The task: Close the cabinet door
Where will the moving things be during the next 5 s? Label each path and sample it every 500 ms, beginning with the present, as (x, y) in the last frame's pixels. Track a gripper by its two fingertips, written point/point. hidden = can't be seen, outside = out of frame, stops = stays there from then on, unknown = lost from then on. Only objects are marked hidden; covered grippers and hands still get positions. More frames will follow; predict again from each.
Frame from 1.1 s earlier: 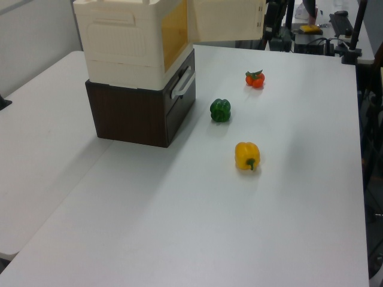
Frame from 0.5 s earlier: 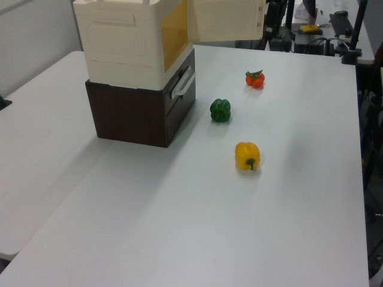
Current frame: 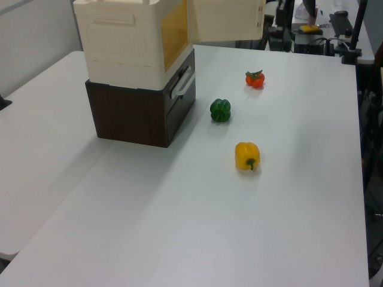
cream cabinet door: (229, 17) (229, 17) (229, 17) (229, 18) (229, 20) (225, 25) (217, 29) (203, 32) (186, 33) (178, 33) (177, 33)
black robot gripper: (278, 32)/(281, 32) (300, 26)/(303, 26) (279, 14)/(281, 15) (255, 14)/(257, 15) (248, 14)/(249, 15) (238, 17)/(239, 18) (223, 22)/(224, 24) (206, 27)/(207, 29) (188, 31)/(191, 33) (176, 29)/(179, 32) (175, 28)/(177, 31)

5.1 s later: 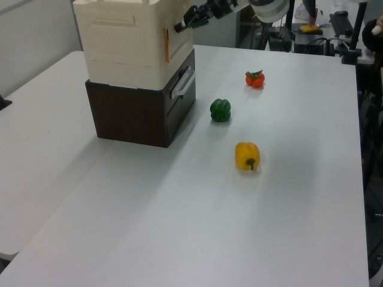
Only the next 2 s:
black robot gripper: (175, 27)/(177, 30) (207, 41)/(210, 43) (257, 45)/(260, 46) (280, 40)/(284, 40) (272, 37)/(276, 37)

